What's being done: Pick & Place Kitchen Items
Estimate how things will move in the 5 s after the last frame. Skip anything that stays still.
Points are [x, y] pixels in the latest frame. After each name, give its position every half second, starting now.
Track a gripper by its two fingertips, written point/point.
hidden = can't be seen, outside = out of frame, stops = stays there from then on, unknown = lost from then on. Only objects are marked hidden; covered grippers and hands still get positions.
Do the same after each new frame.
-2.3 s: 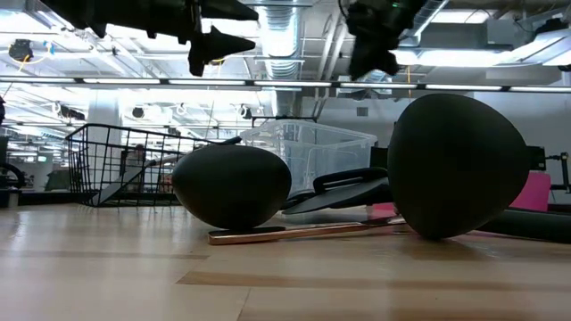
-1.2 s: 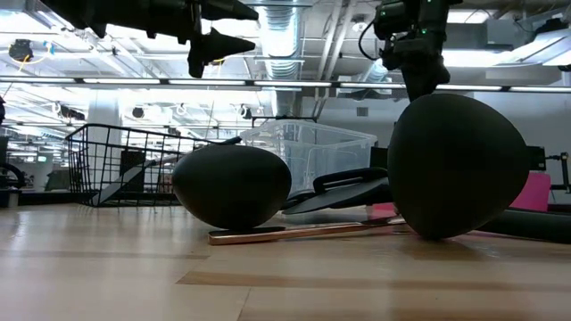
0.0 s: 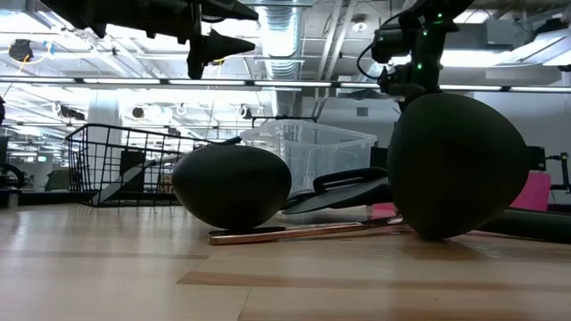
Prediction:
robot's left gripper: [255, 45]/[259, 20] [255, 45]/[259, 20] [255, 45]/[259, 20] [249, 67]/[254, 37] [229, 111]/[237, 82] [252, 170]/[271, 148] [266, 188]/[289, 167] [266, 187]/[289, 169] [270, 192]/[294, 174] [273, 196]/[297, 178] [272, 199]/[296, 181]
robot's right gripper: [409, 137]/[412, 137] [425, 152]/[426, 151] [425, 159]/[428, 158] [401, 133]/[409, 136] [398, 72]/[405, 81] [405, 64]/[411, 74] stops

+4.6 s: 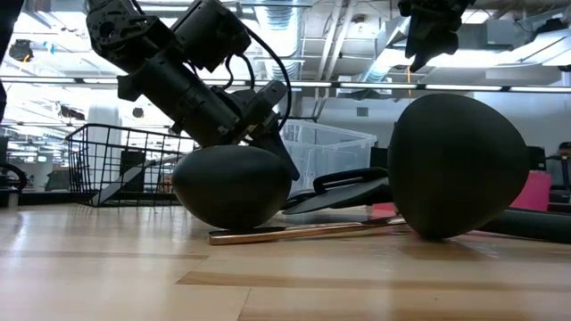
black ladle with thick handle: [243, 187] [243, 187] [243, 187] [243, 187] [238, 186] [228, 173] [228, 75] [237, 18] [242, 11] [243, 17] [248, 18]
black slotted spatula: [419, 188] [419, 188] [419, 188] [419, 188] [422, 188] [429, 187] stops
robot's left gripper: [273, 196]/[297, 178] [273, 200]/[297, 182] [271, 210]/[295, 192] [278, 214]/[303, 195] [290, 213]/[300, 206] [297, 196]/[297, 196] [290, 111]/[290, 111] [275, 9]/[276, 9] [280, 5]/[280, 5] [283, 4]/[283, 3] [291, 8]/[291, 7]
robot's right gripper: [405, 60]/[410, 71] [405, 60]/[409, 71] [404, 59]/[408, 70] [403, 59]/[408, 70] [403, 59]/[407, 69] [404, 59]/[407, 68] [399, 49]/[403, 64] outside/[326, 8] outside/[289, 0] outside outside

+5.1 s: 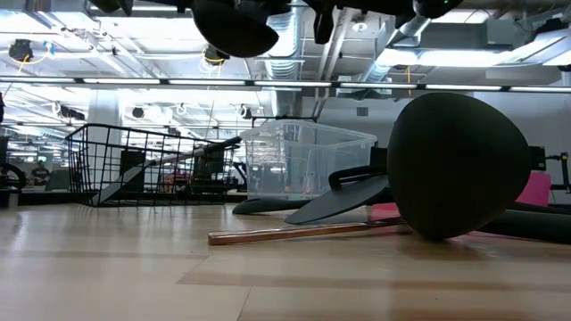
black ladle with thick handle: [249, 18] [265, 30] [292, 69] [306, 131] [302, 158] [310, 152] [317, 152] [305, 163] stops
robot's left gripper: [290, 6]/[290, 5] [286, 23]/[292, 0] [257, 23]/outside [240, 11]/outside [240, 11]/outside [252, 36]/[259, 8] [270, 93]/[280, 69] [267, 78]/[276, 54] [251, 49]/[258, 22] [245, 43]/[252, 17] [245, 46]/[251, 20]
robot's right gripper: outside outside [320, 9]/[322, 17] [315, 79]/[319, 83] [304, 100]/[312, 106] [319, 73]/[337, 89] [376, 72]/[390, 87] [369, 81]/[386, 88] [420, 103]/[431, 114] [493, 173]/[486, 175] [518, 223]/[514, 218]

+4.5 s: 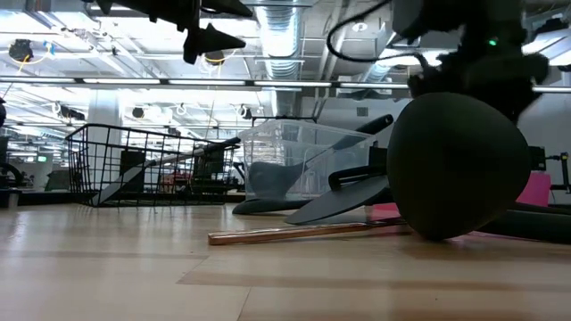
black slotted spatula: [433, 188] [434, 185] [434, 183] [427, 115] [415, 61] [394, 64] [395, 81] [395, 85] [393, 80] [384, 72] [365, 75]
black ladle with deep bowl: [471, 175] [467, 174] [463, 174] [476, 174] [487, 175] stops
copper cutlery piece: [314, 230] [307, 229] [300, 228] stops
robot's left gripper: [245, 43]/[252, 17] [245, 46]/[251, 20] [244, 47]/[251, 20] [245, 46]/[251, 20] [247, 38]/[254, 11] outside [247, 18]/outside [246, 48]/[245, 23] [267, 67]/[269, 43] [272, 53]/[273, 43] [272, 45]/[272, 45]
robot's right gripper: [493, 173]/[486, 175] [518, 223]/[514, 218] [505, 207]/[505, 207] [465, 131]/[465, 132] [408, 74]/[408, 75] [392, 74]/[392, 75] [400, 96]/[400, 97] [398, 97]/[399, 98] [398, 86]/[398, 87] [388, 80]/[388, 81] [379, 76]/[380, 84]

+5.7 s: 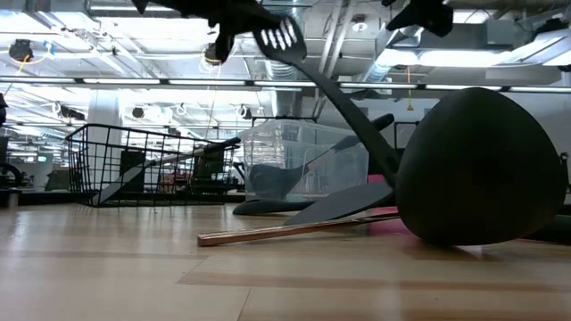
black slotted spatula: [328, 90] [311, 43] [282, 6] [285, 14] [285, 14] [288, 11] [305, 9] [339, 27] [347, 54] [336, 67] [286, 49]
robot's left gripper: [279, 26]/[279, 26] outside outside outside outside outside outside [239, 2]/outside [250, 10]/outside outside [303, 14]/outside
robot's right gripper: [385, 5]/[389, 27] [370, 15]/[380, 36] outside/[386, 21] [343, 21]/[351, 52] [307, 13]/[309, 43] [279, 26]/[280, 42] [313, 30]/[313, 32] [394, 57]/[394, 58] [458, 75]/[457, 76] [466, 30]/[466, 31] [453, 5]/[453, 7]

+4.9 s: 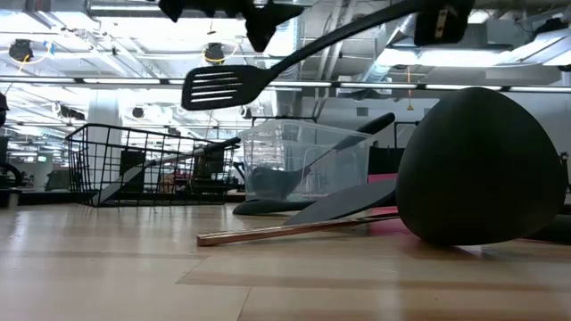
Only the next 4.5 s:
black slotted spatula: [301, 54] [246, 35] [232, 31] [238, 40] [242, 38] [197, 37] [189, 55] [184, 74] [176, 96] [162, 123]
robot's left gripper: [301, 8]/outside [307, 27]/outside [305, 21]/[300, 2] [305, 16]/[305, 16] [300, 28]/[300, 28] [235, 24]/[235, 24] [219, 75]/[219, 75] [219, 65]/[219, 65] [219, 91]/[219, 91] [202, 118]/[202, 118]
robot's right gripper: [462, 11]/[461, 12] outside outside outside/[396, 6] outside outside outside outside outside outside

